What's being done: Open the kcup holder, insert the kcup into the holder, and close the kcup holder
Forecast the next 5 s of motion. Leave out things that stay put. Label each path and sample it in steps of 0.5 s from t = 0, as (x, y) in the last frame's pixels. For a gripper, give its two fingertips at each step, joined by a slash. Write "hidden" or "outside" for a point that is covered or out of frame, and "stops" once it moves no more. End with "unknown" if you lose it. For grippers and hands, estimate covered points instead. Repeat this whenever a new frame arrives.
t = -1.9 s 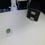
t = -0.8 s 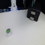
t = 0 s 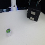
black k-cup holder drawer with silver handle: (34, 12) (34, 12) (34, 12) (34, 12) (34, 12) (34, 12) (34, 12) (34, 12) (34, 12) (34, 13) (33, 13)
robot gripper: (30, 5)/(36, 6) (31, 7)/(37, 9) (31, 9)/(37, 11) (31, 9)/(37, 12) (31, 9)/(37, 12) (31, 10)/(36, 13) (31, 12)/(36, 14) (31, 13)/(36, 14) (31, 13)/(35, 15) (30, 14)/(35, 16) (30, 15)/(35, 17)

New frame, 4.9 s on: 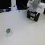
black k-cup holder drawer with silver handle: (34, 13) (33, 14) (33, 15) (33, 16) (33, 16) stops
robot gripper: (30, 15)/(35, 17) (30, 17)/(35, 19) (29, 19)/(34, 22) (28, 21)/(34, 23) (28, 21)/(34, 25) (28, 22)/(34, 26) (27, 22)/(34, 27) (24, 22)/(29, 29) (21, 22)/(25, 31) (18, 23)/(20, 33) (15, 23)/(16, 33)

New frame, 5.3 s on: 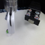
white k-cup with green lid: (9, 32) (9, 32) (9, 32) (9, 32) (9, 32) (9, 30) (12, 24) (17, 17) (22, 11) (28, 5) (31, 6)
robot gripper: (13, 23)/(12, 33) (11, 25)/(9, 35) (9, 28)/(8, 38) (9, 29)/(8, 39) (9, 30)/(8, 37) (10, 28)/(9, 34) (12, 21)/(12, 27) (16, 15)/(17, 19) (21, 10)/(24, 13) (26, 5)/(31, 7) (29, 5)/(34, 7)

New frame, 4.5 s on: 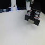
white k-cup with green lid: (28, 5) (31, 6) (34, 6) (35, 7) (34, 10) (34, 11) (34, 12) (34, 12) (34, 12) (34, 12) (34, 12)
robot gripper: (26, 5)/(31, 7) (29, 5)/(34, 7) (32, 6)/(36, 7) (33, 7)/(37, 8) (33, 9)/(37, 10) (32, 10)/(36, 12) (32, 11)/(36, 12) (32, 11)/(36, 13) (32, 11)/(36, 13) (32, 12)/(36, 13) (32, 11)/(36, 12)

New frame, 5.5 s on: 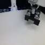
white k-cup with green lid: (34, 11) (33, 11) (33, 13) (33, 13) (33, 14) (33, 15) (33, 15) (33, 15) (33, 15) (33, 15) hidden
robot gripper: (32, 10)/(36, 11) (32, 11)/(36, 12) (31, 12)/(35, 13) (31, 12)/(35, 14) (31, 13)/(35, 14) (31, 12)/(37, 14) (31, 10)/(38, 12) (30, 10)/(38, 12) (27, 13)/(35, 15) (26, 18)/(34, 21) (27, 21)/(35, 23)

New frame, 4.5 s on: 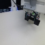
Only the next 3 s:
black k-cup holder drawer with silver handle: (33, 17) (33, 17) (33, 17) (33, 16) (33, 15) (34, 13) (34, 12)
robot gripper: (26, 18)/(34, 21) (27, 21)/(35, 23) (28, 24)/(36, 24) (30, 23)/(36, 23) (32, 22)/(37, 21) (32, 18)/(37, 17) (33, 16)/(37, 14)

